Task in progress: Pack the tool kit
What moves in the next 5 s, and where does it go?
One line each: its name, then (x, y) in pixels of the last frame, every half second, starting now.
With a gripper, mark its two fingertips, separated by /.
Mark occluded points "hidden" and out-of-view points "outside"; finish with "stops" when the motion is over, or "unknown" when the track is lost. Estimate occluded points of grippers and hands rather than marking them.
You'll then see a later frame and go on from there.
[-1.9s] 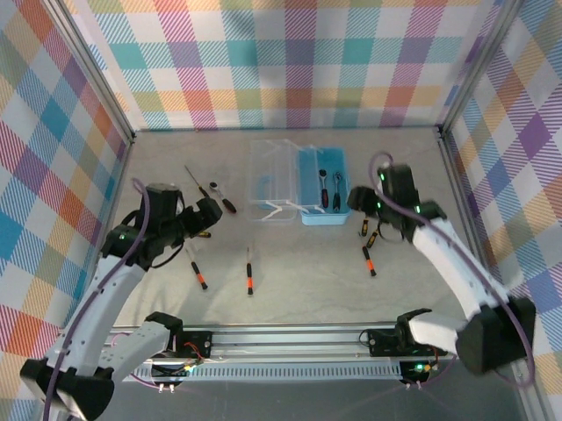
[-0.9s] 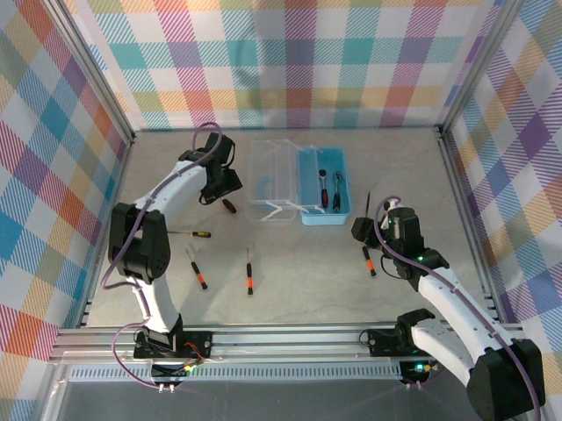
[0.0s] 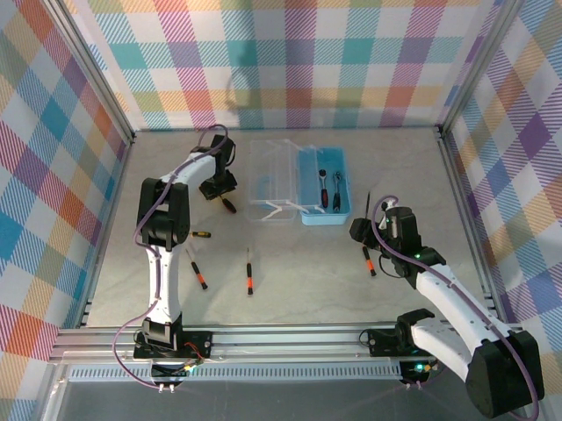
ratchet wrench with black and red handle: (224, 199) (220, 201) (218, 198) (247, 218) (259, 230) (265, 228) (290, 213) (323, 192) (332, 185) (332, 189) (332, 190)
robot's left gripper: (215, 196)/(225, 191) (219, 196)/(221, 195) (215, 189)/(217, 188) (244, 202)/(245, 201) (258, 213)/(259, 213) (265, 212)/(266, 212) (249, 214)/(271, 206) (200, 230)/(227, 219) (188, 242)/(217, 229) stops
robot's right gripper: (354, 225)/(372, 231) (356, 225)/(374, 230) (350, 228)/(367, 233) (293, 230)/(309, 227) (264, 242)/(277, 239) (260, 242)/(267, 241) (268, 239)/(272, 238) (330, 199)/(335, 200) (330, 190)/(334, 191) (326, 198)/(331, 199) (328, 179)/(338, 182)

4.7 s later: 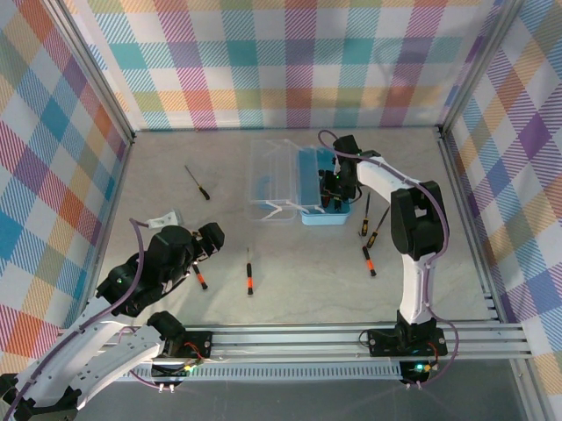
flat file with black and yellow handle: (378, 228) (378, 228) (378, 228) (378, 228) (378, 228) (378, 228) (378, 228) hidden hidden (328, 178) (306, 172)
robot's left gripper: (189, 242)/(217, 229) (183, 241)/(212, 227) (165, 260)/(192, 242) (176, 253)/(205, 234) (194, 249)/(217, 230) (187, 250)/(211, 230) (175, 262)/(199, 242) (172, 265)/(197, 245) (170, 265)/(196, 244) (164, 267)/(191, 247) (160, 273)/(188, 252)
robot's right gripper: (323, 193)/(333, 196) (334, 165)/(345, 169) (354, 220)/(367, 223) (371, 220)/(384, 226) (376, 221)/(392, 228) (372, 230)/(384, 236) (371, 237)/(382, 242) (373, 240)/(380, 243) (376, 237)/(380, 239) (347, 196)/(351, 197) (304, 185)/(307, 185)

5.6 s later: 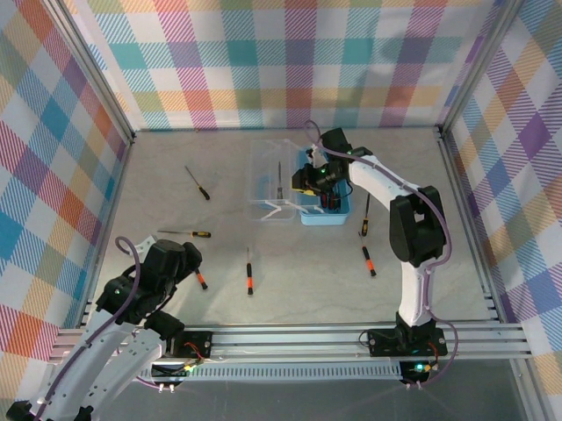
pointed file with black and yellow handle: (366, 215) (366, 215) (366, 215) (366, 215) (366, 215) (367, 215) (367, 215) (371, 214) (363, 188) (332, 186) (300, 185)
robot's left gripper: (163, 273)/(190, 252) (171, 272)/(196, 251) (220, 262)/(241, 249) (228, 259)/(252, 249) (226, 258)/(250, 248) (222, 259)/(247, 249) (221, 260)/(246, 250) (211, 257)/(239, 247) (201, 256)/(230, 245) (196, 260)/(226, 247) (193, 259)/(223, 246)
robot's right gripper: (292, 188)/(299, 191) (317, 180)/(326, 182) (363, 221)/(376, 226) (361, 216)/(372, 220) (365, 219)/(372, 222) (362, 219)/(369, 222) (362, 222)/(369, 224) (368, 220)/(372, 222) (358, 197)/(362, 198) (305, 182)/(309, 182) (296, 190)/(300, 191)

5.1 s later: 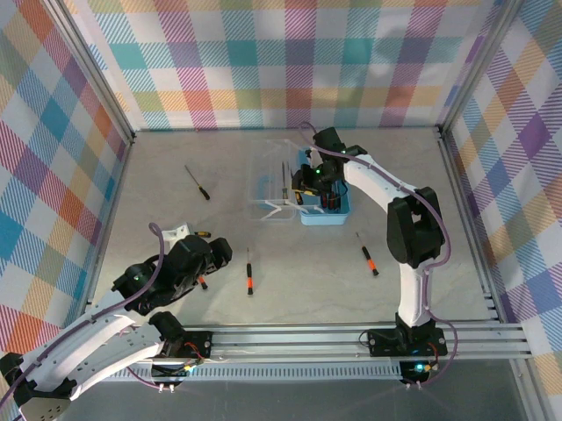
thin file with black and yellow handle: (198, 183) (198, 183) (198, 183) (198, 183) (198, 183) (197, 184) (211, 196) (241, 209) (267, 221) (288, 208) (306, 178)
robot's left gripper: (193, 259)/(223, 246) (192, 260)/(222, 247) (190, 248)/(214, 234) (192, 197)/(208, 186) (193, 195)/(204, 188) (200, 191)/(201, 191) (202, 197)/(203, 197) (254, 222)/(255, 222) (276, 234)/(276, 234) (274, 234)/(279, 234) (240, 226)/(264, 226)
robot's right gripper: (293, 189)/(301, 191) (295, 186)/(304, 188) (325, 210)/(333, 212) (343, 223)/(350, 225) (339, 229)/(348, 232) (338, 229)/(346, 232) (333, 227)/(341, 229) (306, 203)/(315, 205) (275, 208)/(282, 209) (277, 206)/(277, 206) (295, 174)/(296, 174)

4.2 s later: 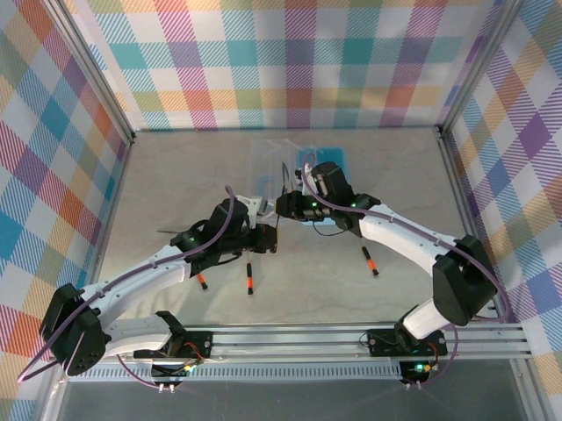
thin file with black and yellow handle: (278, 225) (295, 196) (313, 166) (307, 172) (299, 180) stops
robot's left gripper: (277, 234)/(278, 234) (266, 231)/(284, 233) (213, 233)/(239, 228) (187, 249)/(214, 241) (189, 252)/(217, 244) (190, 252)/(219, 243) (180, 246)/(210, 229) (190, 241)/(211, 222) (202, 238)/(214, 218) (199, 240)/(206, 225) (202, 236)/(205, 232)
robot's right gripper: (274, 208)/(279, 209) (278, 202)/(279, 202) (316, 151)/(317, 151) (302, 163)/(303, 163) (296, 168)/(299, 169) (298, 165)/(307, 168) (317, 201)/(330, 203) (346, 220)/(361, 224) (352, 218)/(367, 224) stops

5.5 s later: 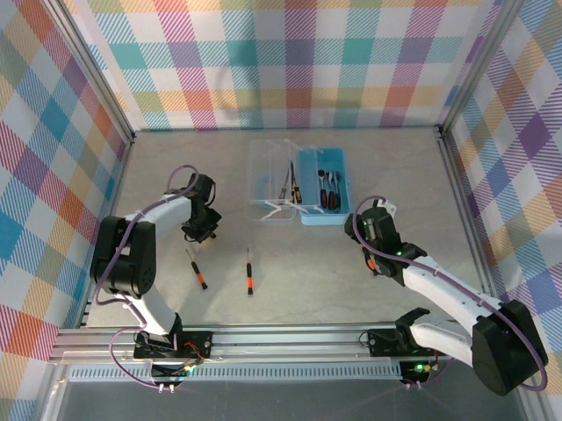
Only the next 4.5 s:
thin file with black and yellow handle: (191, 231) hidden hidden hidden hidden hidden (329, 206) (313, 178) (305, 183) (302, 184)
robot's left gripper: (209, 233)/(211, 231) (238, 222)/(241, 222) (299, 236)/(302, 237) (319, 244)/(321, 245) (324, 248)/(326, 249) (323, 248)/(328, 249) (269, 225)/(301, 232) (191, 255)/(226, 248) (160, 262)/(194, 247) (163, 262)/(197, 249)
robot's right gripper: (352, 219)/(367, 225) (341, 218)/(356, 223) (333, 214)/(346, 217) (332, 213)/(343, 217) (330, 217)/(334, 219) (331, 217)/(331, 217) (329, 197)/(329, 197) (308, 161)/(308, 161) (302, 171)/(310, 173) (314, 164)/(324, 167)

